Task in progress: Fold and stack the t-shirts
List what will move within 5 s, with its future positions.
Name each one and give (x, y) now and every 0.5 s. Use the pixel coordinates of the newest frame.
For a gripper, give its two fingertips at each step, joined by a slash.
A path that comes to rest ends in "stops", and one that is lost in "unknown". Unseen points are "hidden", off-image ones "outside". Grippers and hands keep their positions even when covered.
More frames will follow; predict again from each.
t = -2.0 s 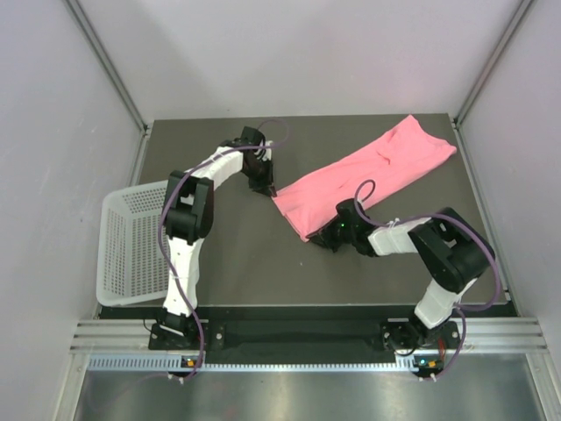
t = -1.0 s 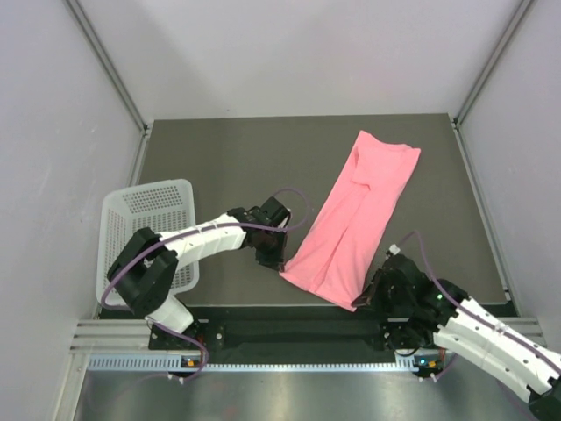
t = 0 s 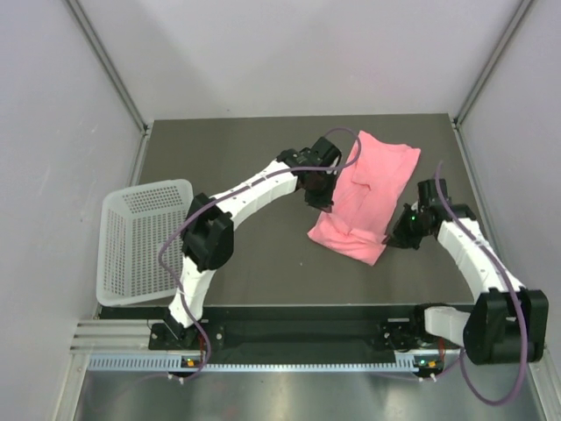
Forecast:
robot's left gripper: (329, 211)/(329, 211) (333, 200)/(333, 200) (337, 181)/(337, 181) (340, 182)/(340, 182) (339, 179)/(339, 179) (341, 179)/(341, 179) (322, 177)/(338, 175) (285, 184)/(302, 184) (276, 216)/(292, 216) (277, 216)/(293, 215) (294, 216)/(313, 214)
robot's right gripper: (385, 242)/(386, 243) (395, 229)/(395, 229) (393, 215)/(393, 215) (392, 209)/(392, 209) (393, 207)/(394, 208) (394, 202)/(395, 203) (397, 191)/(408, 198) (353, 189)/(370, 194) (355, 194)/(371, 200) (371, 179)/(387, 185) (381, 169)/(407, 175)

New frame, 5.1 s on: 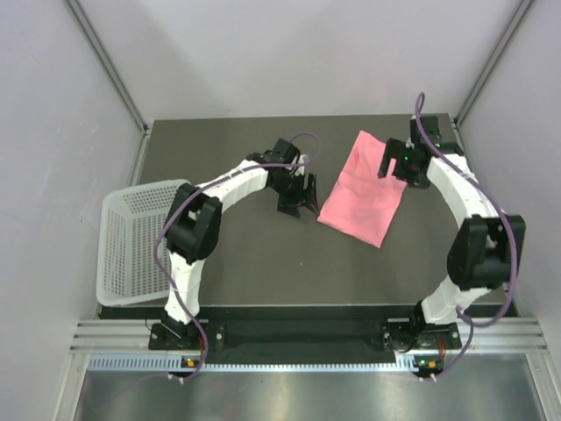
pink t-shirt: (369, 189) (369, 189) (369, 189) (368, 190) (361, 204) (355, 209) (359, 200) (360, 194) (360, 191) stops
robot's left gripper: (300, 216)/(319, 214) (313, 222)/(328, 216) (319, 222)/(326, 219) (320, 221)/(320, 221) (306, 238)/(306, 238) (308, 231)/(308, 231) (334, 179)/(334, 179) (334, 172)/(334, 172) (342, 159)/(342, 159) (336, 156)/(340, 153) (315, 165)/(325, 161)
robot's right gripper: (381, 176)/(410, 185) (375, 239)/(389, 250) (370, 233)/(384, 246) (375, 239)/(378, 241) (368, 262)/(368, 262) (374, 257)/(374, 257) (394, 211)/(394, 211) (393, 197)/(394, 197) (393, 188)/(393, 188) (394, 179)/(396, 181) (406, 159)/(416, 167)

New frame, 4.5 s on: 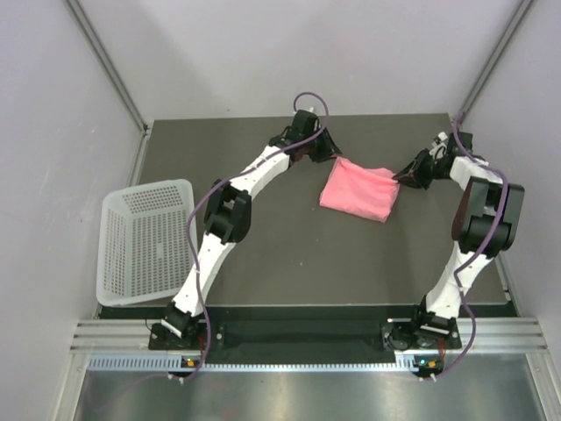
robot's left gripper: (335, 156)/(340, 153) (315, 165)/(325, 161) (340, 189)/(347, 186) (336, 196)/(344, 194) (340, 189)/(347, 186) (338, 197)/(345, 194) (337, 199)/(344, 196) (333, 199)/(340, 195) (350, 196)/(357, 192) (357, 206)/(363, 202) (353, 191)/(361, 186)
robot's right gripper: (394, 179)/(396, 181) (406, 159)/(416, 167) (382, 186)/(385, 188) (384, 176)/(386, 178) (384, 175)/(388, 179) (373, 205)/(373, 205) (364, 201)/(365, 201) (369, 217)/(370, 217) (374, 205)/(375, 206) (386, 222)/(386, 223) (389, 186)/(390, 186)

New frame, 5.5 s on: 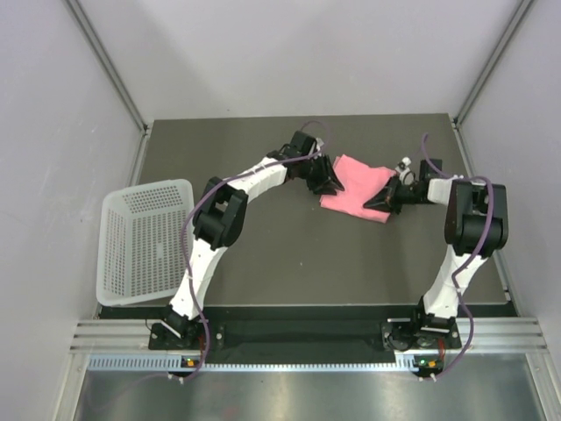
pink t-shirt: (362, 189) (362, 190) (361, 190) (361, 191) (362, 190) (362, 189) (362, 189) (362, 189) (379, 178) (401, 166) (422, 153)
robot's left gripper: (336, 193)/(343, 189) (327, 196)/(332, 193) (334, 171)/(341, 168) (346, 168)/(351, 164) (344, 161)/(349, 156) (327, 161)/(333, 154) (301, 172)/(308, 168) (283, 208)/(291, 204) (281, 210)/(289, 206) (274, 225)/(282, 222) (279, 225)/(288, 221)
robot's right gripper: (364, 205)/(365, 205) (384, 214)/(384, 215) (389, 175)/(389, 175) (382, 169)/(382, 169) (390, 171)/(390, 171) (404, 153)/(407, 158) (402, 171)/(412, 183) (398, 181)/(407, 189) (396, 181)/(396, 182) (425, 146)/(426, 146) (444, 142)/(445, 142)

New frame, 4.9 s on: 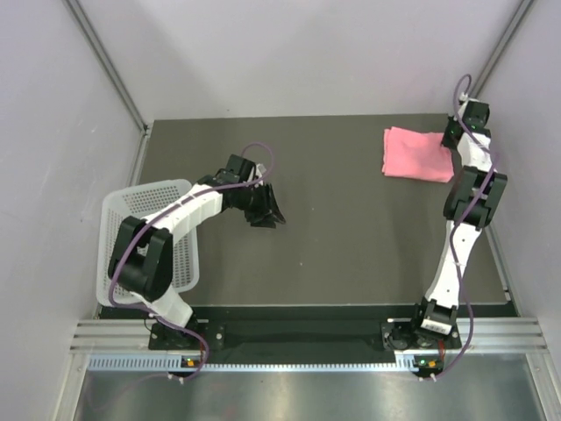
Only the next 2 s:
pink t-shirt: (418, 155) (424, 144) stops
robot's left gripper: (276, 226)/(285, 222) (285, 218)/(294, 214) (290, 208)/(298, 204) (283, 207)/(292, 204) (263, 233)/(274, 231)
robot's right gripper: (442, 143)/(443, 144) (445, 125)/(446, 126) (445, 120)/(450, 122) (447, 111)/(465, 117) (388, 129)/(412, 133)

